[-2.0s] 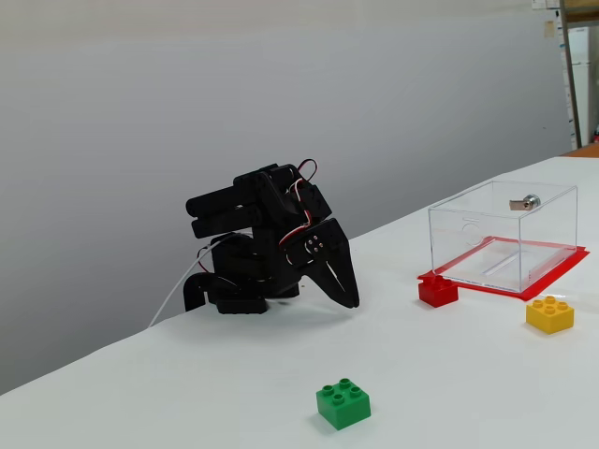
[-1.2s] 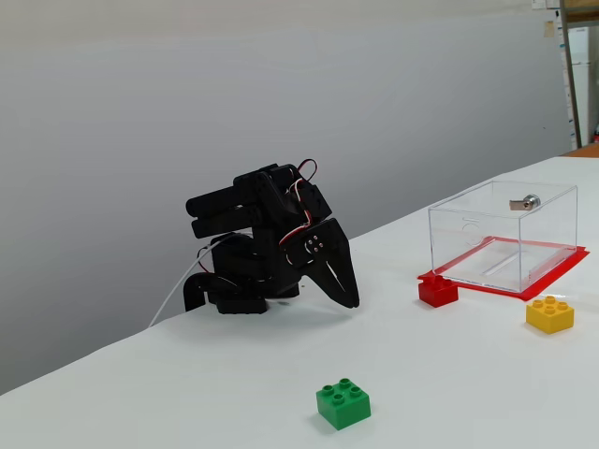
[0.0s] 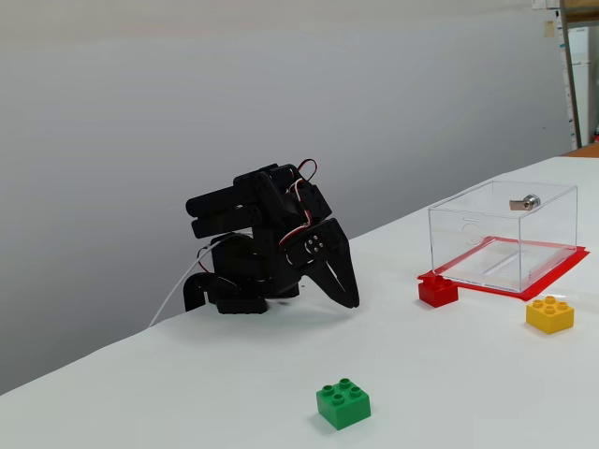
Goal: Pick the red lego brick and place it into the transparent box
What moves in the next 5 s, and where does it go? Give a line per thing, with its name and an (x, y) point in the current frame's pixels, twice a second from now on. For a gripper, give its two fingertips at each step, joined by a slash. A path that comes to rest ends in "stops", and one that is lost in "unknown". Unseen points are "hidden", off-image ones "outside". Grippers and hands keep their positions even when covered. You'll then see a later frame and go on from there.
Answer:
gripper: (351, 307)/(351, 307) (360, 297)/(360, 297) (371, 279)/(371, 279) (389, 269)/(389, 269) (403, 269)/(403, 269) (415, 271)/(415, 271) (429, 271)/(431, 273) (429, 268)/(440, 272) (421, 270)/(438, 277) (411, 279)/(430, 289) (417, 287)/(436, 298)

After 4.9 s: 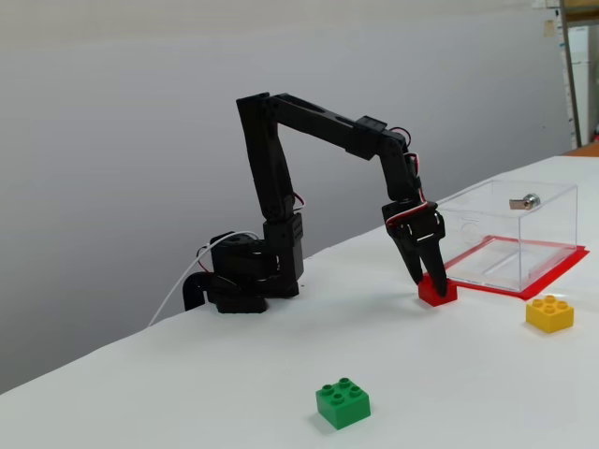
red lego brick: (438, 291) (439, 289) (439, 288) (443, 279) (448, 235) (450, 193) (455, 170) (473, 161) (489, 162) (496, 167) (505, 180)
gripper: (416, 286)/(435, 297) (419, 290)/(438, 300) (420, 290)/(432, 296) (426, 281)/(438, 287) (431, 243)/(443, 246) (438, 204)/(447, 205) (443, 187)/(452, 188) (459, 175)/(469, 176) (468, 176)/(480, 177) (475, 182)/(489, 184) (476, 184)/(490, 185)

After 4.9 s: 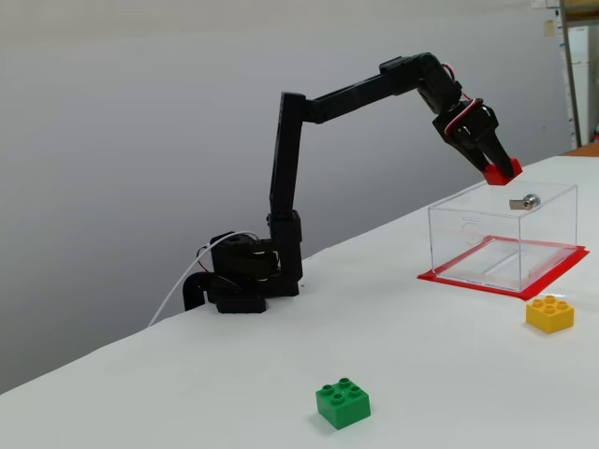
red lego brick: (503, 171) (514, 217) (523, 254) stops
gripper: (476, 184)/(490, 185) (476, 184)/(500, 186) (476, 183)/(482, 184) (476, 155)/(477, 155) (453, 118)/(453, 118) (402, 114)/(402, 114) (360, 175)/(360, 175) (370, 201)/(370, 201) (380, 261)/(380, 261) (376, 296)/(376, 296) (347, 308)/(347, 308)

